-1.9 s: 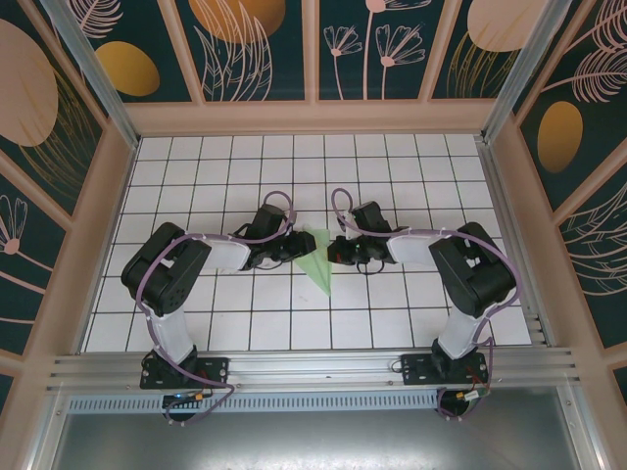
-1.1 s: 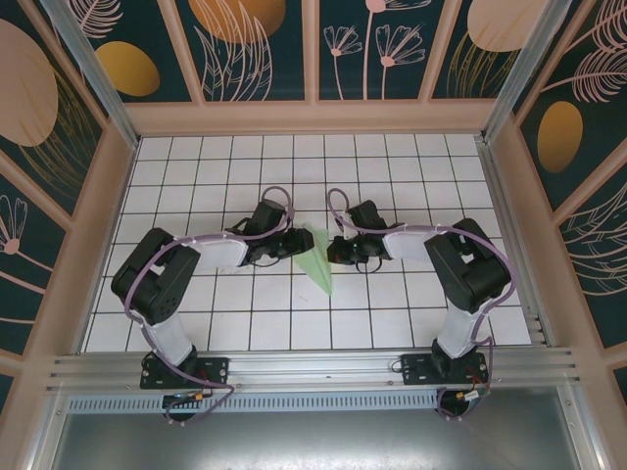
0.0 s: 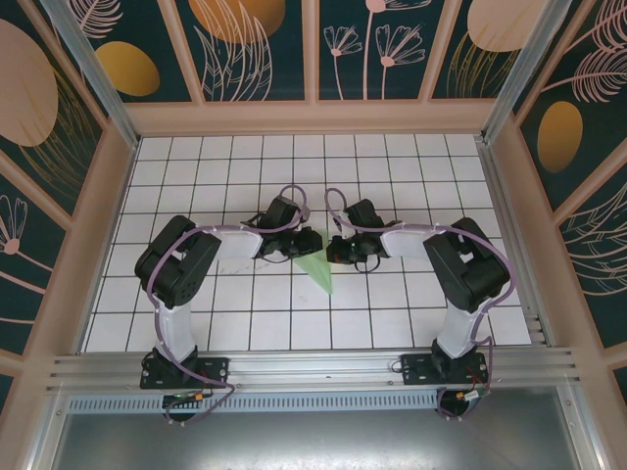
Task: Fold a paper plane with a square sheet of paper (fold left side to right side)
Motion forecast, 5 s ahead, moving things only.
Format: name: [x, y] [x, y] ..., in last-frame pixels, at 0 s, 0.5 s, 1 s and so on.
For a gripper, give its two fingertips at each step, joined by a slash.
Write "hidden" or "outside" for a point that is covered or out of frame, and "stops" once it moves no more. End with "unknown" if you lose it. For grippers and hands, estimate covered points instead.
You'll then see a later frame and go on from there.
robot's right gripper: [328, 258]/[329, 258] [327, 257]/[328, 257] [326, 243]/[330, 244] [319, 274]/[322, 274] [320, 280]/[323, 280] [321, 283]/[324, 284] [322, 285]/[325, 285] [330, 293]/[333, 293] [324, 277]/[326, 277] [326, 280]/[328, 280] [328, 280]/[328, 281]

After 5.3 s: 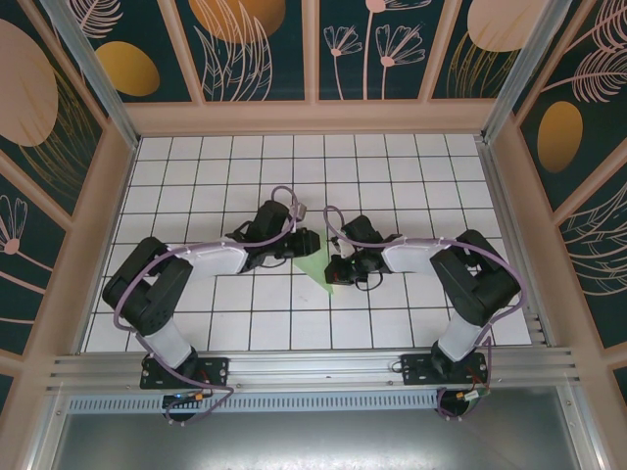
light green folded paper: [313, 255] [313, 255] [313, 255] [313, 255] [313, 254] [313, 252] [314, 252] [315, 252] [315, 252] [315, 251] [318, 232]
robot's left gripper: [316, 244]/[321, 243] [324, 263]/[327, 262] [322, 264]/[324, 264] [317, 254]/[319, 254] [309, 236]/[311, 235] [306, 223]/[309, 222] [283, 203]/[290, 201] [285, 230]/[294, 227] [297, 243]/[307, 239] [302, 245]/[312, 240] [311, 241]/[317, 238]
robot's right gripper: [327, 281]/[328, 281] [327, 281]/[328, 281] [327, 281]/[328, 281] [327, 281]/[327, 281] [327, 282]/[327, 282] [326, 280]/[326, 280] [325, 278]/[325, 278] [327, 235]/[343, 235] [322, 248]/[334, 249] [329, 246]/[329, 246] [330, 247]/[330, 247]

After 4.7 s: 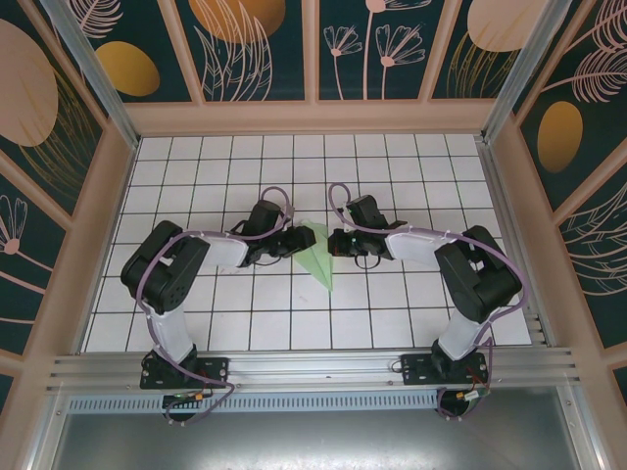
light green folded paper: [315, 251] [320, 220] [324, 189] [331, 175] [334, 178] [334, 187] [338, 196] [343, 217] [337, 242] [336, 249] [337, 248]
robot's left gripper: [305, 245]/[315, 240] [315, 237]/[316, 236] [320, 189]/[321, 188] [327, 157]/[328, 157] [330, 166]/[331, 166] [330, 171]/[330, 171] [284, 168]/[299, 165] [242, 181]/[261, 178] [240, 182]/[259, 178] [255, 189]/[276, 184] [297, 232]/[312, 226]
robot's right gripper: [330, 247]/[330, 247] [330, 246]/[339, 246] [360, 230]/[377, 236] [352, 224]/[357, 226] [346, 210]/[347, 210] [345, 208]/[346, 209] [353, 206]/[354, 206] [355, 230]/[356, 229] [339, 265]/[342, 259] [314, 274]/[334, 255] [359, 227]/[387, 228]

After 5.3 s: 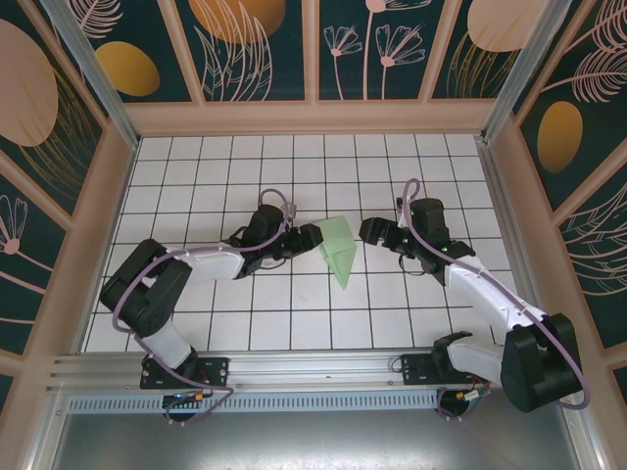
light green folded paper: [337, 248] [337, 248] [336, 250] [325, 260] [328, 266] [329, 268] [327, 266] [323, 261] [319, 258] stops
robot's left gripper: [308, 243]/[322, 236] [317, 232]/[330, 227] [319, 225]/[320, 225] [314, 233]/[315, 233] [317, 239]/[318, 239] [318, 242]/[318, 242] [307, 235]/[318, 236] [312, 246]/[325, 254] [324, 275]/[339, 287] [309, 276]/[323, 286] [310, 278]/[315, 282]
robot's right gripper: [363, 228]/[388, 234] [363, 229]/[387, 236] [361, 233]/[385, 238] [343, 238]/[357, 240] [336, 245]/[344, 246] [338, 247]/[341, 248] [344, 250]/[344, 250] [339, 245]/[340, 245] [333, 241]/[334, 241] stops

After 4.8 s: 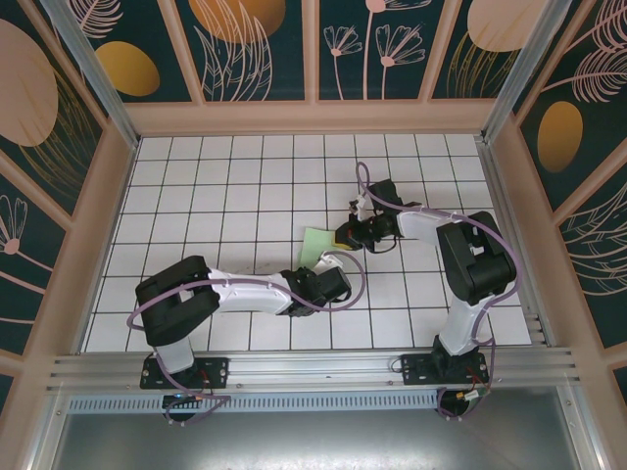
light green folded paper: [318, 258] [320, 255] [321, 251] [324, 245] [321, 244] [317, 243] [314, 243] stops
robot's left gripper: [308, 276]/[318, 284] [313, 280]/[314, 281] [322, 271]/[323, 271] [328, 264]/[329, 264] [327, 259]/[328, 259] [315, 264]/[316, 264] [314, 258]/[315, 258] [313, 255]/[313, 255] [310, 256]/[311, 256] [308, 257]/[308, 257] [306, 259]/[308, 259]
robot's right gripper: [333, 243]/[333, 243] [334, 241]/[337, 243] [362, 216]/[379, 223] [363, 243]/[380, 250] [351, 248]/[366, 254] [338, 245]/[353, 251] [330, 237]/[344, 244] [319, 231]/[331, 238] [314, 228]/[325, 235] stops

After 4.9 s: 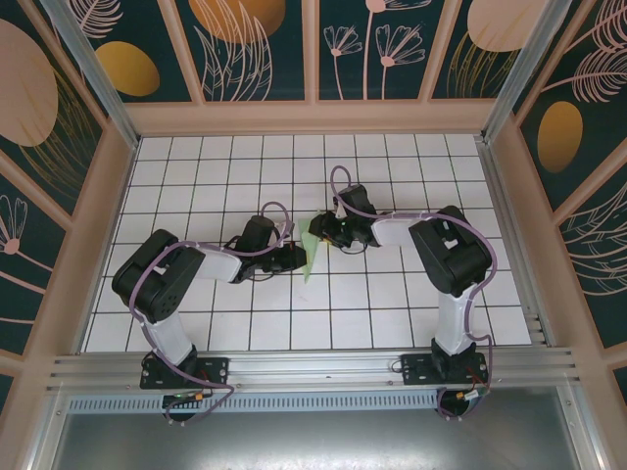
robot's right gripper: [310, 231]/[320, 237] [311, 231]/[320, 237] [310, 231]/[320, 237] [311, 226]/[323, 232] [309, 228]/[321, 234] [306, 227]/[319, 233] [306, 228]/[319, 234] [305, 227]/[319, 233] [309, 224]/[312, 225] [308, 232]/[311, 233] [311, 235]/[314, 236]

